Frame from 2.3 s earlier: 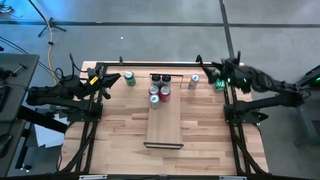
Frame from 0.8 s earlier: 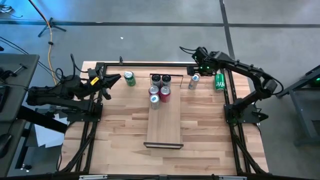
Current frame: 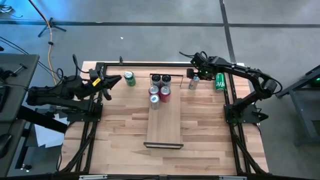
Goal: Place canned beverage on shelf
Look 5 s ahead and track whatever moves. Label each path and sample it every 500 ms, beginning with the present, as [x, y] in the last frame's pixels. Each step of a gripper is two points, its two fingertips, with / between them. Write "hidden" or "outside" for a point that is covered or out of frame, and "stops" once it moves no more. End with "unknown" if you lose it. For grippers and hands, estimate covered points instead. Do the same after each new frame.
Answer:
slim silver and blue can: [194, 82] [195, 83] [197, 84] [198, 75] [194, 63] [181, 74] [171, 104] hidden hidden hidden hidden
robot's right gripper: [190, 77]/[201, 79] [192, 78]/[200, 79] [193, 79]/[200, 79] [198, 73]/[205, 72] [202, 62]/[206, 60] [188, 75]/[188, 70] [174, 105]/[175, 97] [171, 118]/[173, 110] [166, 122]/[168, 114] [166, 125]/[169, 116] [165, 124]/[168, 116]

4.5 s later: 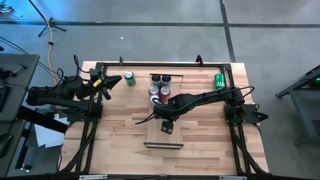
robot's right gripper: [166, 125]/[169, 116] [165, 124]/[168, 116] [164, 123]/[167, 114] [163, 123]/[166, 115] [165, 124]/[165, 114] [167, 123]/[163, 115] [166, 124]/[163, 114] [168, 124]/[164, 115] [171, 124]/[165, 117] [171, 124]/[164, 117] [169, 118]/[168, 110]

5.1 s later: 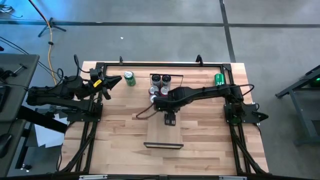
robot's right gripper: [168, 116]/[169, 108] [169, 110]/[173, 104] [167, 112]/[172, 105] [167, 113]/[172, 105] [167, 110]/[174, 99] [178, 107]/[186, 94] [178, 132]/[184, 119] [174, 131]/[179, 118] [180, 124]/[181, 124] [173, 120]/[173, 120] [172, 119]/[172, 119]

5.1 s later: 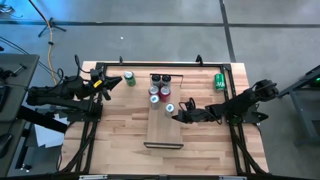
slim silver and blue can: [170, 111] [169, 110] [167, 106] [166, 103] stops
robot's left gripper: [122, 78]/[122, 78] [122, 78]/[122, 78] [122, 78]/[122, 78] [122, 78]/[122, 78] [122, 78]/[122, 78] [128, 89]/[128, 89] [140, 103]/[140, 103] [146, 106]/[146, 107] [148, 106]/[148, 106] [148, 103]/[148, 103] [146, 106]/[146, 106]
robot's right gripper: [172, 117]/[172, 117] [171, 115]/[171, 115] [170, 109]/[170, 109] [168, 107]/[168, 107] [167, 107]/[167, 107] [170, 109]/[170, 109] [171, 106]/[171, 106] [170, 105]/[170, 105] [169, 105]/[169, 105] [168, 104]/[168, 104] [171, 105]/[171, 105]

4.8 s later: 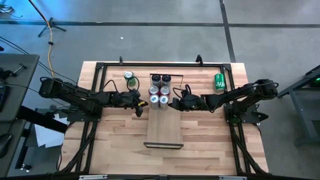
green soda can: [130, 78] [130, 78] [130, 78] [130, 78] [130, 78] [130, 78] [130, 78] [129, 77] [129, 75] [129, 72] [126, 51]
robot's left gripper: [148, 103]/[148, 103] [139, 93]/[139, 93] [128, 84]/[128, 84] [128, 78]/[128, 80] [121, 62]/[128, 70] [122, 61]/[130, 67] [125, 71]/[133, 76] [127, 73]/[135, 78] [128, 75]/[134, 79] [127, 73]/[132, 76] [119, 48]/[125, 51]
robot's right gripper: [168, 105]/[168, 105] [183, 95]/[183, 95] [195, 75]/[195, 75] [194, 76]/[194, 76] [194, 77]/[194, 77] [193, 80]/[193, 80] [188, 83]/[188, 83] [185, 87]/[185, 87] stops

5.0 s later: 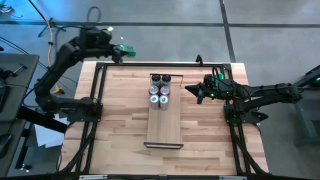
green soda can: [126, 51] [126, 57] [145, 93] [155, 114] [157, 121] hidden hidden hidden hidden hidden hidden
robot's left gripper: [119, 48]/[125, 51] [120, 51]/[124, 56] [140, 84]/[139, 91] [153, 106]/[152, 116] [159, 117]/[157, 125] [162, 116]/[157, 124] [161, 121]/[153, 125] [161, 124]/[153, 127] [164, 122]/[156, 129] [159, 120]/[154, 129] [158, 122]/[154, 131]

